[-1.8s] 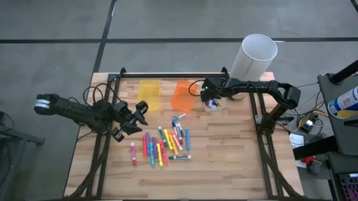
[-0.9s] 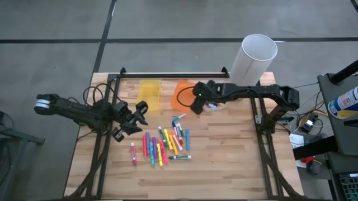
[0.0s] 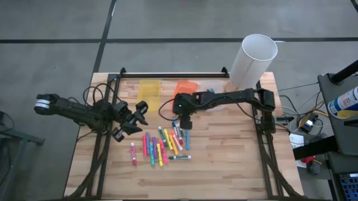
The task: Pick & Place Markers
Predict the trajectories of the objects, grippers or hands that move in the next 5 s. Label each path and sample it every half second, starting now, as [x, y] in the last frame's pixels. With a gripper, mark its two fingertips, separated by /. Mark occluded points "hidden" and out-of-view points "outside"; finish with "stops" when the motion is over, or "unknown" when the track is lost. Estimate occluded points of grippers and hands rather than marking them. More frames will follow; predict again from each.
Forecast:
robot's right gripper: [179, 117]/[179, 112] [179, 118]/[179, 114] [180, 119]/[179, 115] [180, 120]/[180, 118] [185, 120]/[185, 119] [190, 113]/[190, 112] [202, 100]/[202, 99] [210, 94]/[210, 93] [213, 95]/[214, 94] [213, 96]/[215, 95] [208, 95]/[211, 92]

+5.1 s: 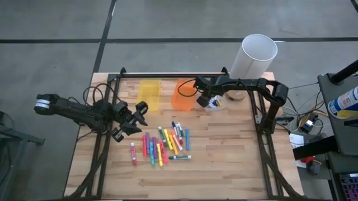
white marker with dark blue cap: [175, 128] [175, 128] [175, 128] [175, 128] [175, 128] [175, 128] [175, 128] [175, 128] [180, 126] [188, 124] [200, 113]
white marker with dark red cap: [179, 134] [179, 134] [179, 134] [179, 134] [179, 134] [179, 134] [180, 134] [180, 135] [195, 132] [204, 133] [204, 133]
white marker with green cap: [181, 130] [181, 130] [181, 130] [181, 130] [181, 130] [181, 130] [181, 130] [182, 130] [199, 130] [207, 131] [207, 131]
solid blue marker: [187, 140] [187, 140] [187, 140] [187, 140] [187, 140] [187, 140] [187, 140] [187, 140] [198, 142] [213, 148] [226, 154]
robot's right gripper: [207, 95]/[209, 92] [193, 104]/[195, 101] [176, 117]/[178, 114] [172, 121]/[174, 118] [174, 122]/[176, 119] [174, 123]/[176, 120] [172, 125]/[176, 120] [174, 125]/[178, 121] [175, 122]/[176, 122] [182, 122]/[182, 121] [194, 110]/[194, 109]

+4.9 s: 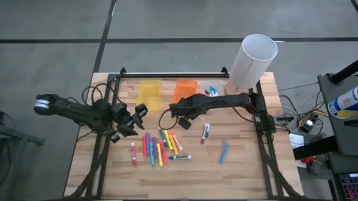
white marker with dark blue cap: [197, 116] [208, 104] [211, 101] stops
solid blue marker: [224, 152] [237, 159] [248, 163] [256, 166] [257, 167] [257, 167] [257, 167] hidden [257, 167] stops
robot's right gripper: [192, 112]/[192, 111] [203, 99]/[204, 99] [211, 91]/[212, 91] [212, 94]/[215, 92] [215, 99]/[218, 95] [198, 124]/[201, 121] [217, 151]/[222, 147] [238, 168]/[248, 164] [247, 170]/[256, 169] [250, 169]/[258, 167] [250, 169]/[258, 166]

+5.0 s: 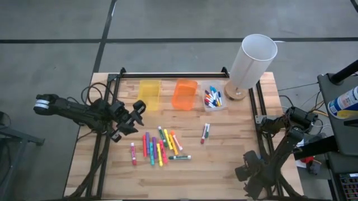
solid blue marker: [257, 167] [257, 167] [257, 167] [257, 167] [257, 166] [256, 165] [251, 162] [238, 153] [227, 144] [216, 134] hidden
robot's right gripper: [250, 169]/[258, 166] [253, 172]/[261, 169] [256, 181]/[262, 175] [262, 182]/[265, 176] [262, 175]/[262, 175] [261, 170]/[261, 170] [255, 167]/[255, 167] [243, 164]/[243, 164] [234, 152]/[235, 149] [220, 135]/[223, 129] [205, 135]/[208, 130]

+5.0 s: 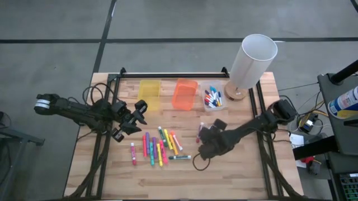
white marker with dark red cap: [200, 132] [194, 131] [190, 130] [187, 129] [183, 128] [186, 128] [189, 129] [191, 130] [189, 130] [187, 129] [186, 128]
robot's right gripper: [205, 135]/[208, 130] [202, 138]/[206, 134] [214, 138]/[219, 136] [221, 132]/[225, 129] [214, 131]/[219, 130] [218, 133]/[220, 132] [219, 136]/[221, 133] [218, 137]/[217, 135] [218, 136]/[217, 133] [217, 135]/[214, 128] [218, 136]/[216, 130]

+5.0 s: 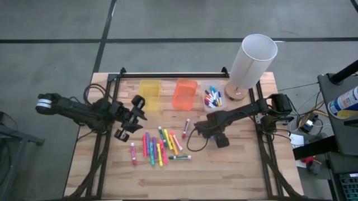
solid blue marker: [212, 130] [212, 130] hidden hidden hidden [186, 99] [186, 97] [185, 93] [185, 93] [185, 94] hidden
robot's left gripper: [145, 119]/[142, 125] [154, 121]/[151, 127] [158, 121]/[155, 127] [158, 125]/[153, 130] [153, 129]/[148, 134] [152, 130]/[147, 135] [152, 131]/[147, 135] [151, 132]/[145, 137] [151, 133]/[145, 137] [151, 133]/[146, 138] [147, 137]/[141, 142]
robot's right gripper: [218, 136]/[216, 130] [219, 132]/[216, 126] [218, 135]/[217, 130] [217, 133]/[217, 132] [199, 120]/[198, 118] [189, 105]/[189, 103] [182, 91]/[183, 89] [185, 94]/[185, 93] [186, 96]/[186, 94] [183, 96]/[186, 90] [183, 102]/[185, 96]

